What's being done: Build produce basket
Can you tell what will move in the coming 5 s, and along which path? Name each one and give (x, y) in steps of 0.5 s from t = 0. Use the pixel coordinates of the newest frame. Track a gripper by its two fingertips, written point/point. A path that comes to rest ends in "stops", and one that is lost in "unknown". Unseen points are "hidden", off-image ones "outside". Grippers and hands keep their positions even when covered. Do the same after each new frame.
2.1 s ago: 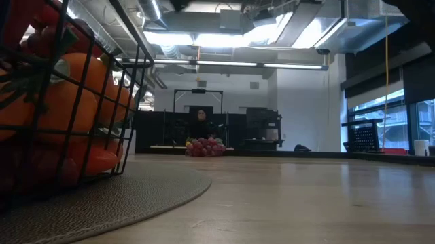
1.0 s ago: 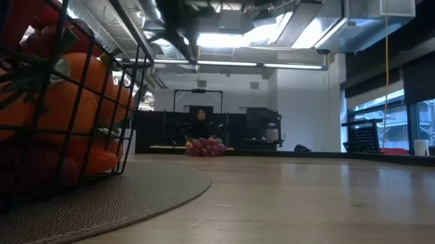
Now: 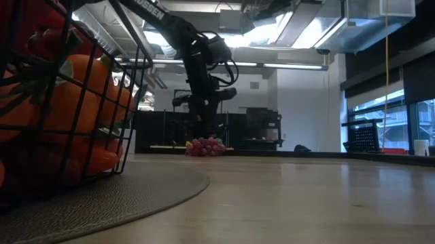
round woven placemat: (83, 193) (83, 193) (83, 193) (82, 193) (80, 192) (80, 192) (80, 192) (79, 191) (76, 190) (73, 188) (71, 186)
robot's left gripper: (208, 120)/(212, 119) (194, 119)/(198, 119) (191, 123)/(195, 123) (194, 126)/(198, 127) (190, 129)/(193, 130) (197, 130)/(200, 131) (196, 133)/(199, 134) (194, 131)/(197, 133) (194, 131)/(196, 133) (194, 131)/(197, 133) (194, 136)/(197, 138)

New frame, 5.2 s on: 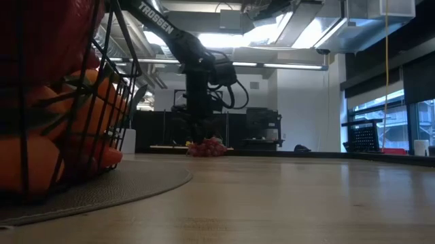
bunch of red grapes: (207, 147) (207, 145) (197, 124) (164, 71) (127, 16) hidden hidden hidden hidden hidden hidden
robot's left gripper: (195, 136)/(198, 138) (196, 140)/(196, 140) (198, 114)/(198, 114) (172, 52)/(172, 52) outside outside outside outside outside outside outside
robot's right gripper: (267, 11)/(264, 15) (267, 11)/(264, 15) (267, 11)/(264, 14) (266, 11)/(264, 14) (266, 11)/(264, 14) (266, 10)/(264, 14) (266, 10)/(264, 14) (266, 10)/(264, 14) (266, 12)/(264, 15) outside outside

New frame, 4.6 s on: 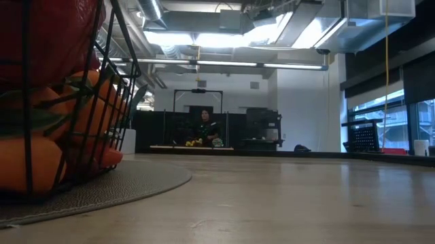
robot's left gripper: outside outside outside outside outside (87, 36)/(87, 36) (102, 70)/(102, 70) stops
robot's right gripper: outside outside outside outside (370, 2)/(370, 2) (353, 27)/(353, 27) (339, 60)/(339, 60) stops

